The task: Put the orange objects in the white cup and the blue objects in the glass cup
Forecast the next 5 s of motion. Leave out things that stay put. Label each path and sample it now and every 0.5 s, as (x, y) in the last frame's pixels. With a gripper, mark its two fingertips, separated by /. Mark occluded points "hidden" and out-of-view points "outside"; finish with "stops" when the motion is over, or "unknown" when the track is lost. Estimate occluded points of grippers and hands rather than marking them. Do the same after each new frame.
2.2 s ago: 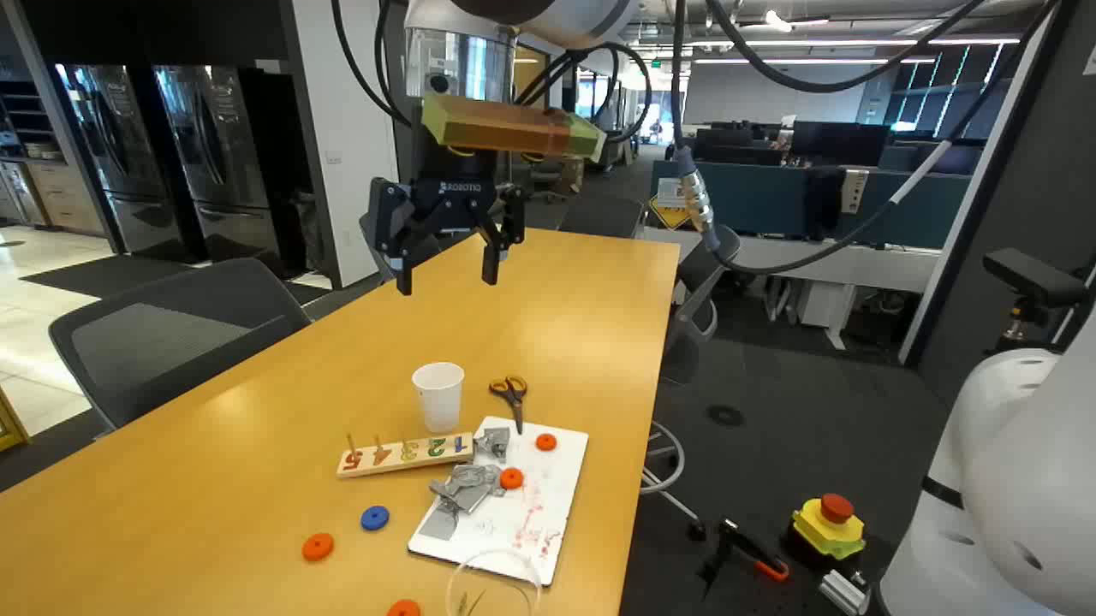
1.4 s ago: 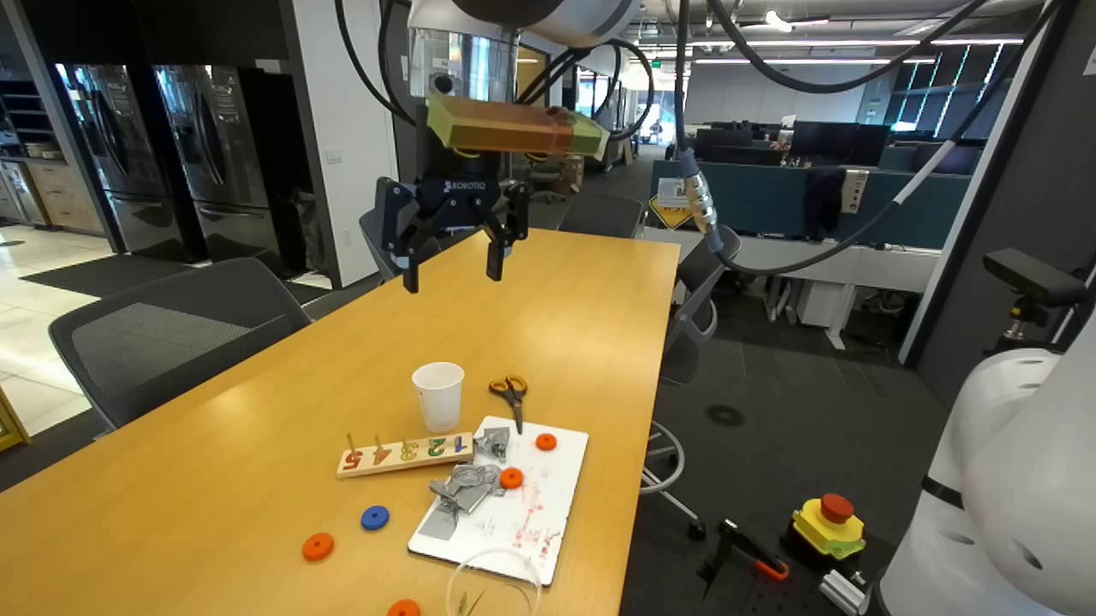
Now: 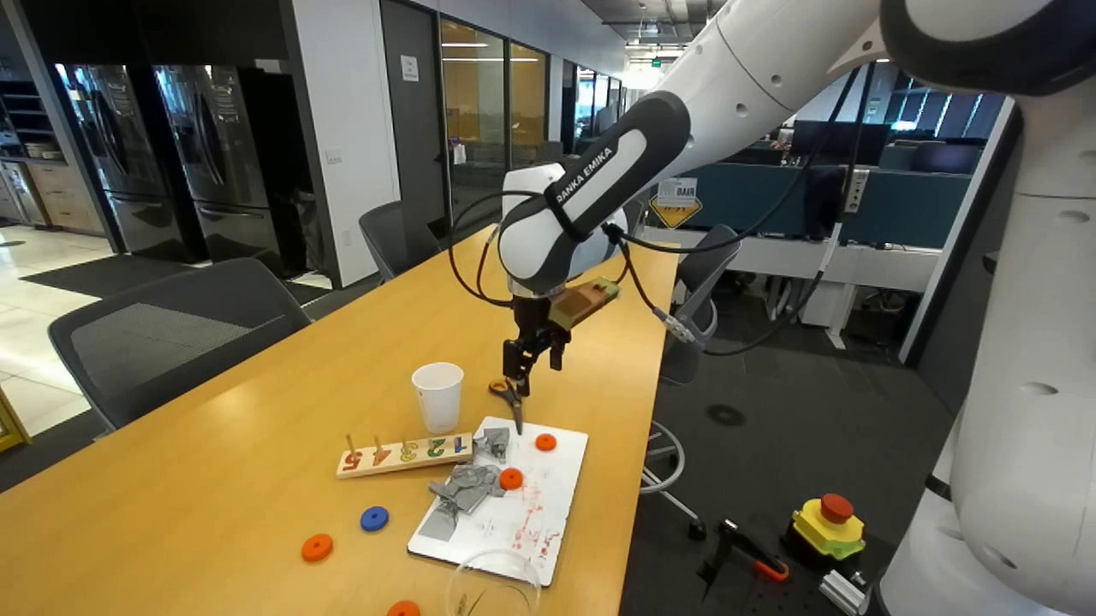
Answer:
orange ring: (546, 441) (546, 441) (546, 441) (546, 441) (540, 432) (530, 418) (520, 404) hidden hidden hidden hidden
gripper: (555, 369)/(526, 393) (556, 397)/(530, 423) (557, 411)/(532, 437) (558, 420)/(534, 447) (562, 429)/(538, 456) (552, 437)/(541, 450) (537, 416)/(525, 428) (490, 360)/(474, 369) (457, 363)/(439, 369) (453, 367)/(423, 376) (463, 353)/(421, 367)

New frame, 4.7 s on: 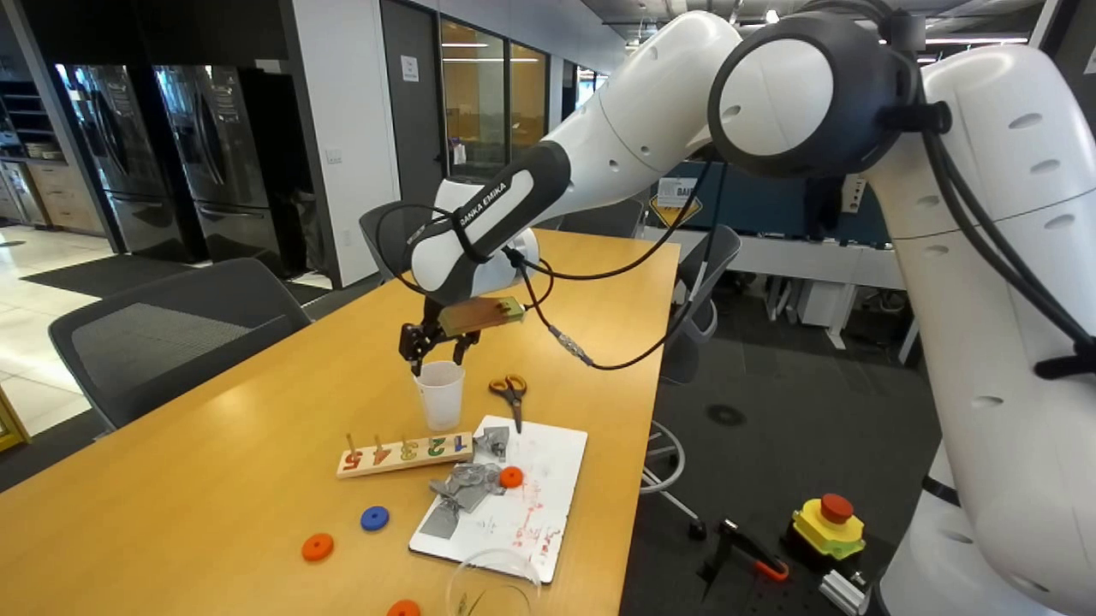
orange ring: (510, 477) (510, 477) (510, 477) (510, 477) (510, 477) (510, 477) (510, 477) (510, 477) (510, 477) (510, 477) (512, 453)
gripper: (456, 362)/(419, 373) (477, 355)/(436, 371) (522, 377)/(484, 398) (531, 417)/(501, 444) (521, 440)/(499, 472) (521, 452)/(503, 487) (525, 458)/(509, 494) (522, 456)/(505, 491) (522, 457)/(506, 493) (519, 465)/(508, 490) (518, 448)/(508, 464)

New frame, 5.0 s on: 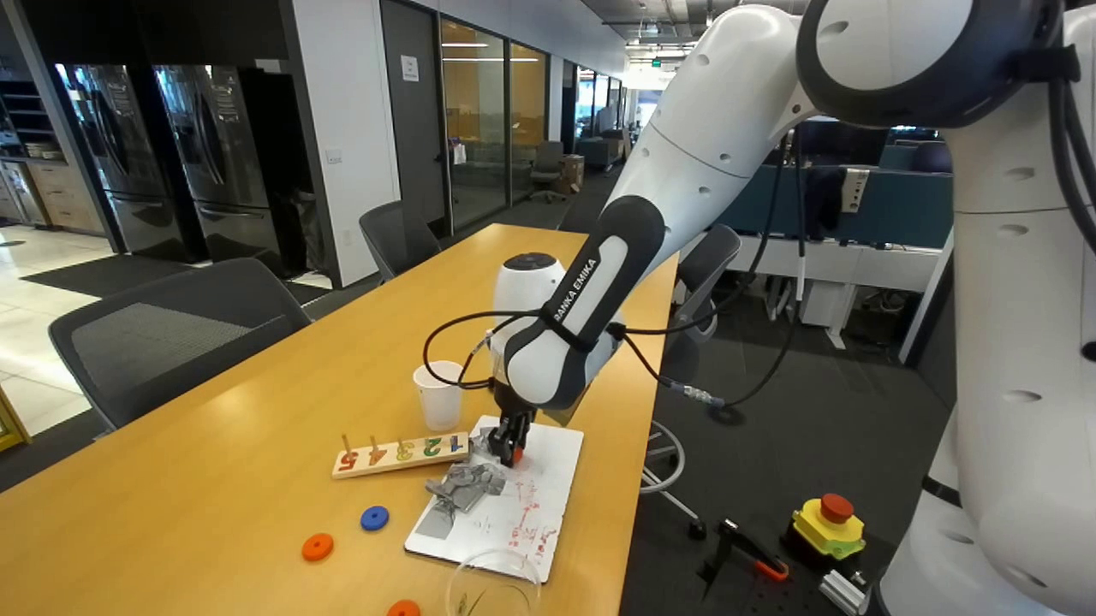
orange ring: (512, 453) (488, 415) (464, 376) (448, 366) (442, 371) hidden hidden hidden hidden hidden hidden
gripper: (518, 448)/(508, 464) (495, 390)/(479, 402) (470, 365)/(451, 372) (456, 363)/(435, 368) (455, 364)/(424, 371) (449, 365)/(404, 381) (408, 413)/(365, 450) (391, 452)/(356, 500) (397, 473)/(369, 523) (389, 481)/(363, 530) (387, 483)/(361, 532)

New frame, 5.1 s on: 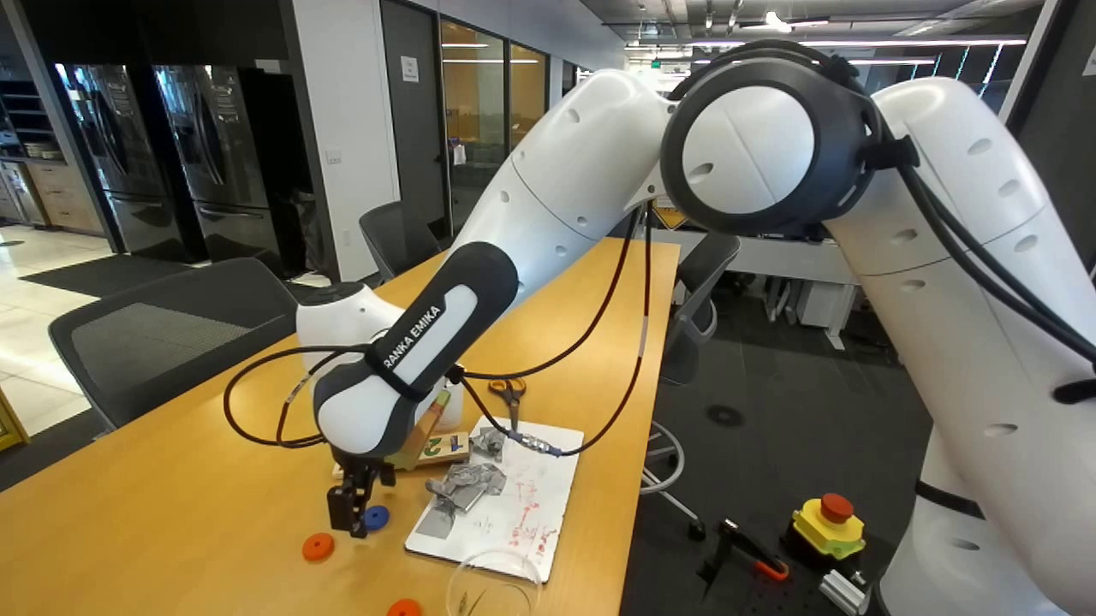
blue ring: (375, 517) (375, 517) (375, 515) (383, 497) (426, 484) (474, 524) (501, 555) (498, 574) (490, 582) hidden hidden
gripper: (387, 485)/(361, 533) (387, 494)/(363, 537) (377, 504)/(365, 526) (384, 485)/(370, 507) (427, 473)/(414, 496) (473, 509)/(462, 536) (499, 543)/(491, 572) (495, 562)/(486, 593) (488, 547)/(472, 597) (463, 508)/(439, 577) (417, 515)/(391, 592)

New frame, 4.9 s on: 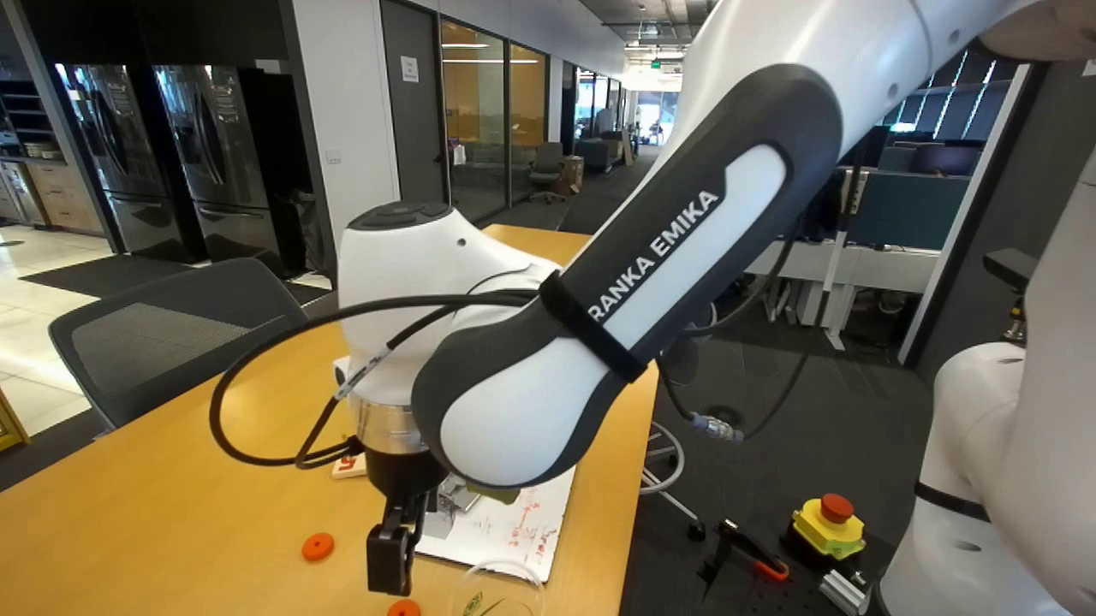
orange ring: (404, 613) (404, 613) (404, 613) (404, 613) (404, 613) (400, 598) (385, 532) (389, 432) (410, 400) (431, 369) (441, 370)
gripper: (426, 509)/(401, 585) (416, 542)/(389, 614) (415, 570)/outside (413, 577)/outside (412, 583)/outside (404, 593)/outside (381, 519)/(362, 543) (401, 415)/(381, 430) (427, 369)/(407, 380) (440, 356)/(420, 364) (451, 361)/(431, 369)

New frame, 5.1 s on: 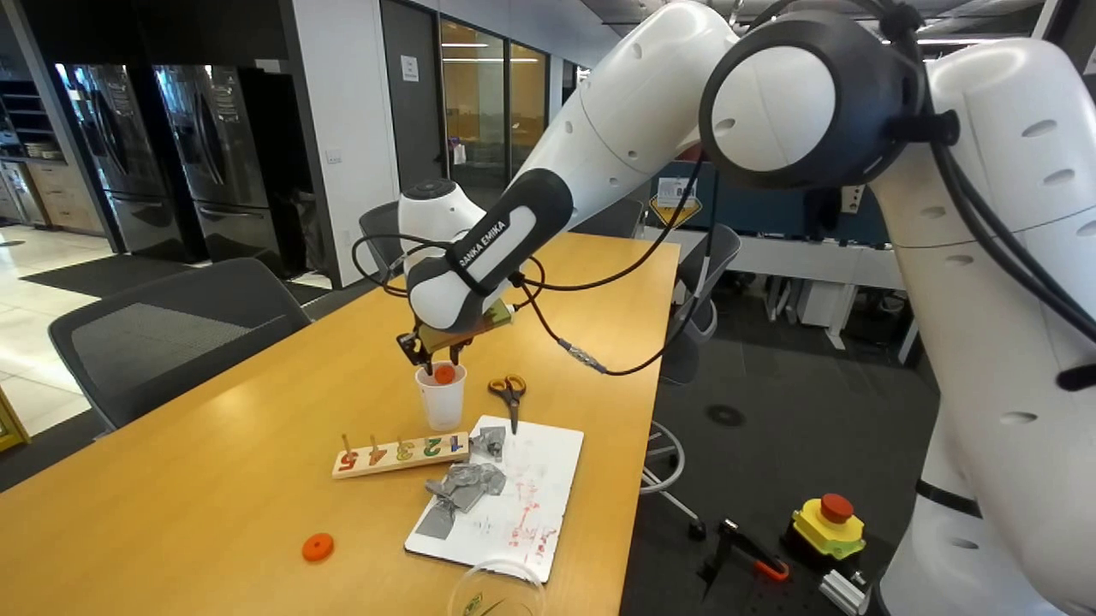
orange ring: (317, 546) (317, 546) (317, 546) (317, 546) (317, 546) (317, 546) (317, 546) (317, 546) (321, 534) (339, 487) (384, 394)
gripper: (453, 361)/(431, 371) (444, 359)/(399, 378) (380, 417)/(324, 447) (371, 479)/(309, 516) (362, 505)/(298, 539) (353, 518)/(289, 551) (351, 524)/(285, 560) (349, 529)/(285, 566) (334, 534)/(303, 551) (353, 481)/(326, 494) (406, 381)/(383, 387)

